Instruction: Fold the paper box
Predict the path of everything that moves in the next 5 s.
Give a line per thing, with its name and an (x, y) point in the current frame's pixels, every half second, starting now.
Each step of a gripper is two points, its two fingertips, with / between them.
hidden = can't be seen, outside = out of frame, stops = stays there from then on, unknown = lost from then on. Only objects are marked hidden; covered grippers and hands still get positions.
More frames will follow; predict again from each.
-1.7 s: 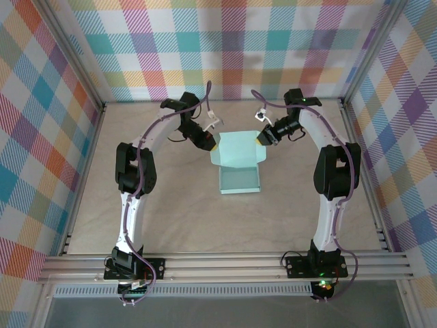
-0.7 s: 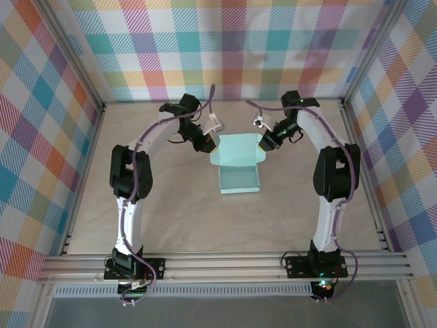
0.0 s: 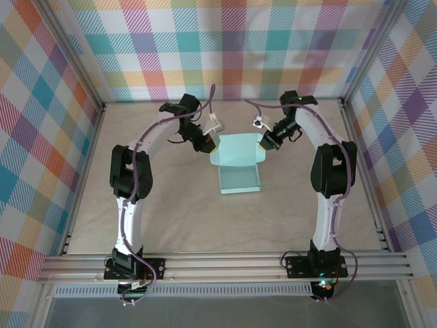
mint green paper box: (239, 163) (239, 160) (237, 158) (243, 154) (243, 151) (246, 153) (248, 155) (248, 158) (247, 160) (247, 162) (247, 164)
robot's left gripper: (215, 150)/(215, 150) (215, 148)/(215, 148) (219, 141)/(219, 141) (225, 143)/(225, 143) (225, 138)/(225, 138) (229, 142)/(229, 142) (231, 145)/(231, 145) (232, 149)/(232, 149) (230, 150)/(230, 150) (229, 154)/(229, 154) (229, 156)/(229, 156)
robot's right gripper: (260, 148)/(260, 148) (260, 148)/(260, 148) (260, 149)/(260, 149) (266, 142)/(266, 142) (263, 141)/(263, 141) (265, 144)/(265, 144) (266, 146)/(266, 146) (267, 149)/(267, 149) (265, 152)/(265, 152) (264, 154)/(264, 154) (263, 157)/(263, 157)

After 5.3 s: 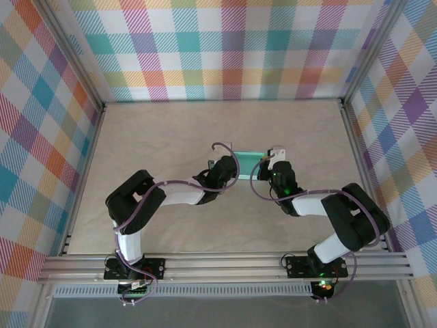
robot's left gripper: (228, 156)/(228, 156) (230, 161)/(230, 161) (234, 165)/(234, 165) (234, 168)/(235, 168) (232, 170)/(239, 172) (224, 174)/(237, 178) (229, 173)/(246, 181) (228, 180)/(247, 191) (225, 159)/(239, 160) (221, 170)/(232, 169) (223, 171)/(231, 171)
robot's right gripper: (263, 158)/(263, 158) (257, 164)/(265, 162) (260, 163)/(280, 160) (262, 149)/(280, 156) (259, 159)/(276, 168) (258, 161)/(274, 169) (256, 162)/(273, 170) (256, 162)/(272, 170) (254, 162)/(270, 169) (258, 163)/(277, 170) (264, 165)/(275, 169)

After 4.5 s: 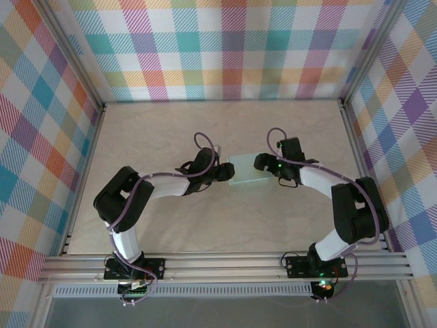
mint green paper box: (249, 169) (249, 169) (249, 168) (249, 168) (249, 168) (248, 168) (247, 167) (247, 166) (246, 163) (247, 160) (252, 153)
robot's left gripper: (221, 170)/(232, 169) (223, 172)/(231, 171) (224, 171)/(232, 170) (223, 166)/(234, 165) (224, 168)/(232, 167) (223, 170)/(229, 168) (221, 170)/(226, 168) (220, 170)/(226, 169) (219, 172)/(225, 170) (209, 169)/(225, 163) (205, 155)/(222, 152)
robot's right gripper: (258, 163)/(276, 170) (263, 165)/(275, 169) (263, 167)/(271, 170) (262, 166)/(270, 168) (263, 164)/(272, 169) (262, 161)/(271, 166) (260, 161)/(269, 167) (255, 161)/(260, 167) (255, 160)/(258, 164) (256, 158)/(259, 162) (262, 151)/(264, 156)

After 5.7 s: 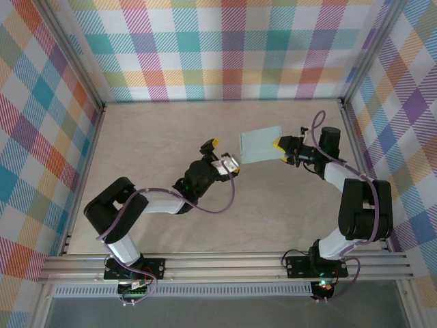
mint green paper box: (262, 145) (262, 142) (262, 141) (263, 140) (263, 140) (263, 141) (262, 146) (257, 162) (253, 171) (248, 183) (247, 184)
robot's left gripper: (220, 141)/(235, 161) (234, 143)/(243, 159) (238, 143)/(246, 156) (241, 144)/(246, 155) (242, 144)/(246, 152) (242, 146)/(246, 152) (242, 150)/(246, 157) (239, 165)/(242, 173) (231, 170)/(233, 179) (226, 179)/(227, 187) (227, 180)/(228, 188)
robot's right gripper: (274, 143)/(275, 149) (275, 143)/(275, 149) (275, 140)/(276, 146) (275, 140)/(276, 146) (275, 139)/(276, 146) (276, 139)/(276, 146) (277, 137)/(279, 150) (287, 138)/(293, 150) (285, 154)/(299, 159) (272, 171)/(278, 168) (269, 176)/(274, 173)

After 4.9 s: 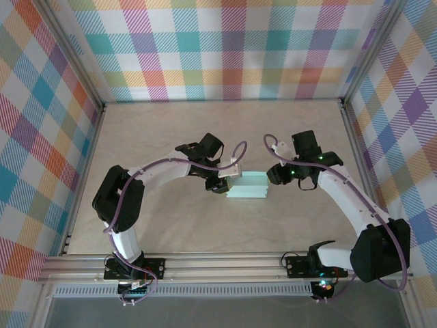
robot's left gripper: (227, 180)/(227, 188) (227, 180)/(228, 188) (228, 180)/(228, 188) (227, 179)/(229, 189) (228, 179)/(230, 187) (229, 180)/(231, 188) (229, 178)/(231, 187) (228, 176)/(231, 191) (221, 167)/(231, 188) (221, 172)/(230, 181) (226, 180)/(229, 184)
robot's right gripper: (269, 176)/(274, 172) (272, 177)/(273, 176) (271, 177)/(273, 176) (272, 176)/(272, 176) (271, 175)/(271, 175) (271, 178)/(271, 178) (270, 179)/(270, 179) stops

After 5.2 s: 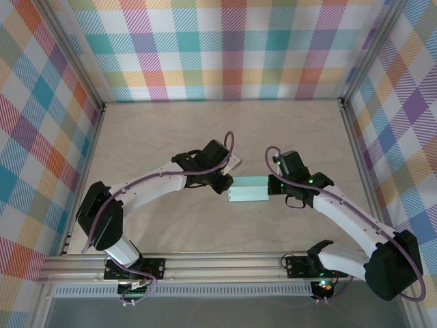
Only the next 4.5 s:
robot's left gripper: (226, 180)/(229, 183) (227, 181)/(227, 181) (226, 179)/(228, 180) (228, 179)/(228, 179) (228, 178)/(228, 178) (227, 177)/(227, 177) (230, 171)/(230, 171) stops

